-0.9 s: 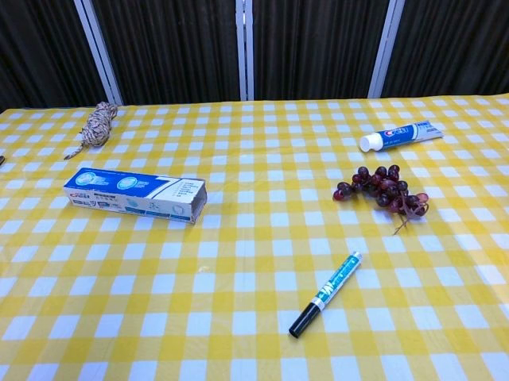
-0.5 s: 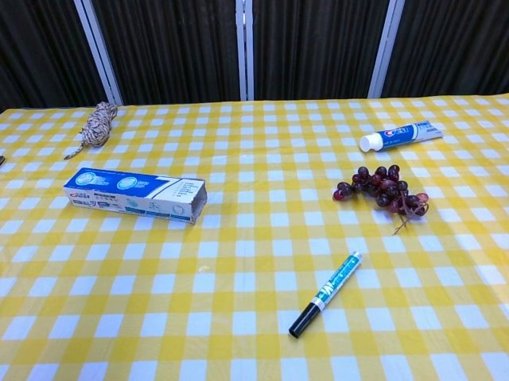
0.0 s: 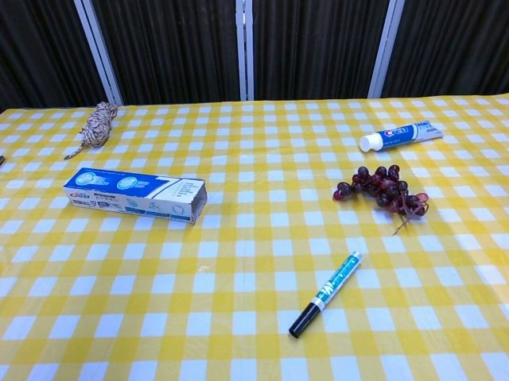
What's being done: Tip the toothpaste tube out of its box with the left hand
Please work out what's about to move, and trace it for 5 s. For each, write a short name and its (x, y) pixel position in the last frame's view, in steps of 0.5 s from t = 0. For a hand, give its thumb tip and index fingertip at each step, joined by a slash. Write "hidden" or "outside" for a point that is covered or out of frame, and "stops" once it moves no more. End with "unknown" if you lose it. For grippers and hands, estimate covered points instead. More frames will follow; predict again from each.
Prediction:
blue and white toothpaste box: (135, 194) (135, 194) (135, 194) (136, 194) (135, 184) (121, 148) (89, 82) (81, 31) (77, 16) (96, 76) (142, 193)
blue and white toothpaste tube: hidden hidden hidden hidden hidden hidden hidden (139, 89) (219, 161) (225, 161) (225, 161)
left five-fingered robot hand: outside outside outside (92, 201)/(125, 160) (103, 194)/(121, 166) (87, 160)/(104, 128) (44, 84)/(70, 53) (27, 21)/(56, 0) outside (39, 62)/(75, 21) (73, 147)/(126, 73)

